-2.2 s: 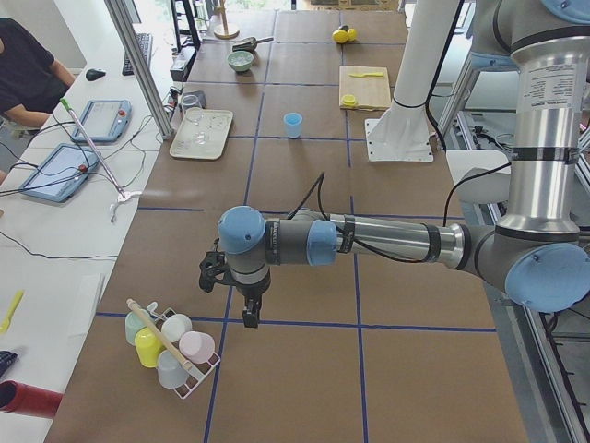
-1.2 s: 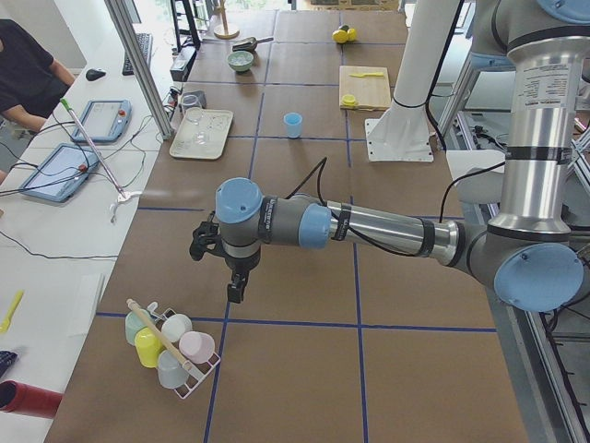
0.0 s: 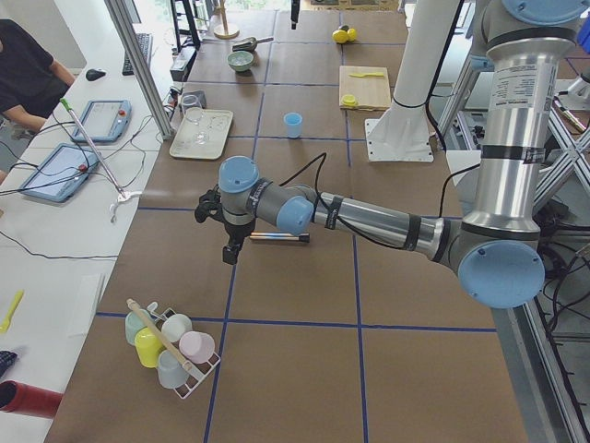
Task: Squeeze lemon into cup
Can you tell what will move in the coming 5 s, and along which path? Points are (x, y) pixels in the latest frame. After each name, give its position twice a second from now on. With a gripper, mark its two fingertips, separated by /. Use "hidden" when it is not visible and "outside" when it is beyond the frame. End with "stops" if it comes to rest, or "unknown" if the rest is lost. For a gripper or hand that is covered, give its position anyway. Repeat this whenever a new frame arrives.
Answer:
robot's left gripper: (234, 262)/(247, 236) (233, 256)/(246, 231) (232, 253)/(245, 228) (234, 253)/(247, 229) (234, 253)/(247, 229) (233, 253)/(246, 228) (233, 253)/(246, 228) (232, 251)/(246, 227) stops
robot's right gripper: (293, 31)/(295, 25) (310, 51)/(311, 45) (332, 79)/(331, 71) (344, 96)/(342, 87) (350, 104)/(347, 93) (350, 106)/(347, 95) (350, 106)/(347, 95) (350, 105)/(348, 98) (349, 104)/(347, 98) (348, 101)/(347, 97) (346, 97)/(345, 94)

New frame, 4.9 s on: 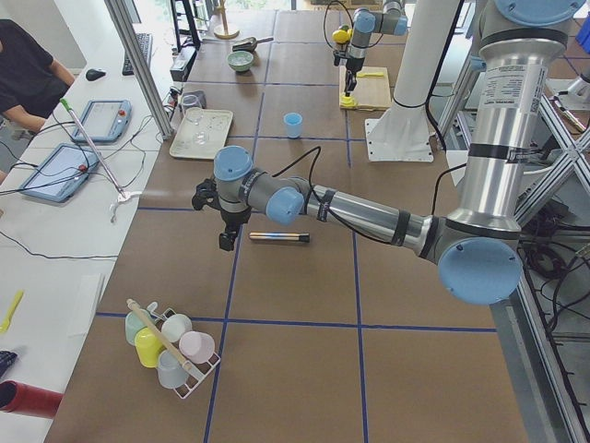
yellow lemon slice: (347, 96) (340, 93) (334, 90) (316, 90) (303, 101) (293, 112) hidden hidden hidden hidden hidden
robot's left gripper: (231, 248)/(244, 224) (230, 247)/(244, 223) (230, 247)/(244, 223) (229, 246)/(243, 221) (228, 244)/(241, 220) (227, 244)/(241, 220) (227, 244)/(241, 220) (227, 244)/(241, 220) (226, 243)/(239, 219) (241, 233)/(250, 210) (255, 237)/(262, 215)
robot's right gripper: (347, 98)/(346, 95) (343, 94)/(342, 91) (336, 92)/(336, 88) (317, 91)/(318, 88) (303, 103)/(303, 99) (293, 114)/(294, 110) (291, 117)/(292, 112) (291, 118)/(293, 110) (287, 115)/(291, 103) (275, 90)/(277, 79) (269, 60)/(268, 49)

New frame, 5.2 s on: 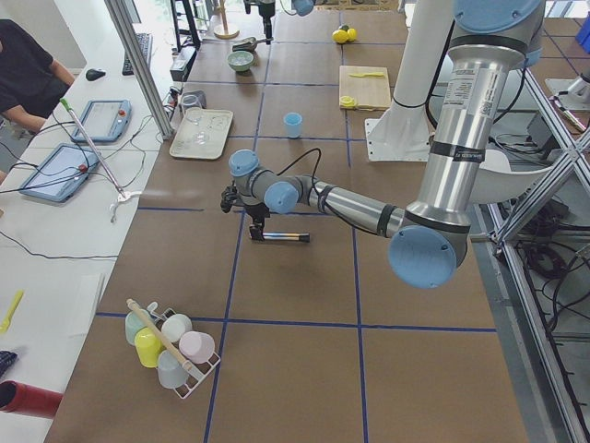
steel muddler with black tip: (279, 237) (279, 237) (279, 237) (279, 237) (279, 238) (279, 238) (266, 220) (250, 197) (234, 175) (235, 133) (239, 98)
robot's left gripper: (261, 240)/(267, 219) (271, 248)/(276, 227) (271, 247)/(276, 227) (271, 247)/(275, 227) (272, 248)/(275, 231) (273, 245)/(275, 237) (268, 238)/(270, 231) (246, 217)/(248, 211) (225, 178)/(228, 173) (227, 131)/(230, 126) (231, 98)/(234, 93)
robot's right gripper: (268, 47)/(266, 37) (271, 28)/(269, 21) (272, 25)/(270, 19) (272, 25)/(270, 18) (272, 24)/(270, 18) (272, 24)/(270, 18) (272, 24)/(270, 18) (271, 22)/(270, 15) (272, 20)/(270, 13) (275, 17)/(274, 10) (275, 15)/(275, 8)

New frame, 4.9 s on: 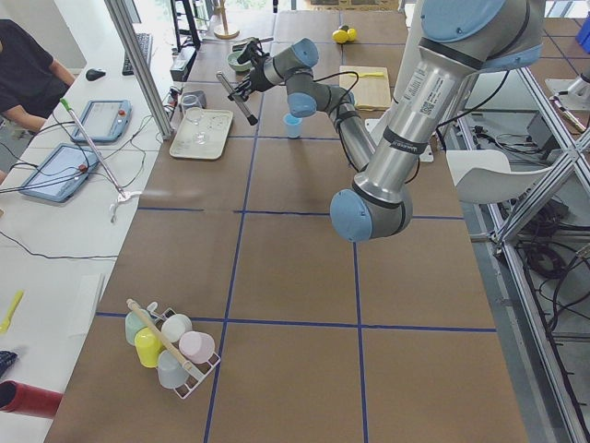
steel muddler with black tip: (237, 99) (249, 94) (260, 90) (269, 86) (275, 86) (278, 89) (282, 92) (284, 95) (286, 97) (288, 100) (288, 104)
robot's left gripper: (229, 100)/(232, 96) (244, 90)/(247, 84) (254, 88)/(256, 83) (262, 85)/(264, 80) (270, 87)/(272, 83) (272, 87)/(274, 82) (276, 92)/(278, 88) (281, 92)/(284, 88) (282, 95)/(285, 91) (282, 100)/(285, 96) (282, 104)/(284, 100)
robot's right gripper: (275, 15)/(275, 8) (280, 13)/(280, 6) (287, 5)/outside stops

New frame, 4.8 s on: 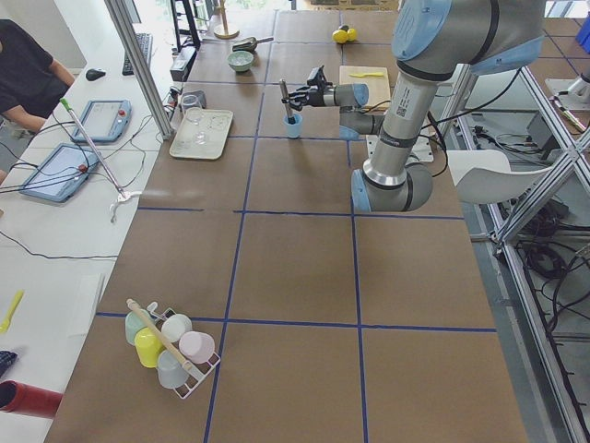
steel muddler with black tip: (288, 102) (288, 106) (289, 109) (291, 98) (291, 89) (288, 86) (285, 83) (295, 105) (303, 130) (298, 157) (293, 185)
robot's left gripper: (282, 102)/(284, 97) (282, 106)/(285, 102) (284, 107)/(286, 103) (285, 98)/(288, 94) (287, 82)/(290, 79) (280, 62)/(285, 59) (278, 78)/(283, 75) (287, 104)/(292, 100) (296, 125)/(301, 121) (290, 146)/(295, 141) (284, 186)/(287, 180)

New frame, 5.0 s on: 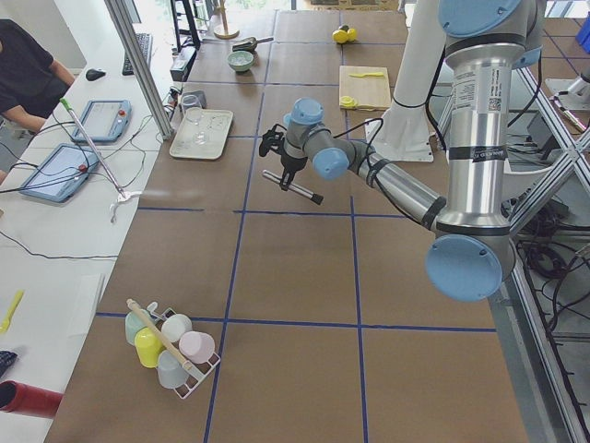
steel muddler with black tip: (292, 187) (288, 203) (284, 219) (282, 228) (283, 228) stops
robot's left gripper: (284, 189)/(287, 183) (289, 229)/(290, 223) (281, 232)/(282, 226) (275, 235)/(276, 229) (277, 235)/(278, 229) (278, 235)/(279, 229) (277, 241)/(280, 225) (270, 229)/(273, 210) (251, 223)/(255, 202) (228, 245)/(238, 222) (231, 292)/(243, 265)

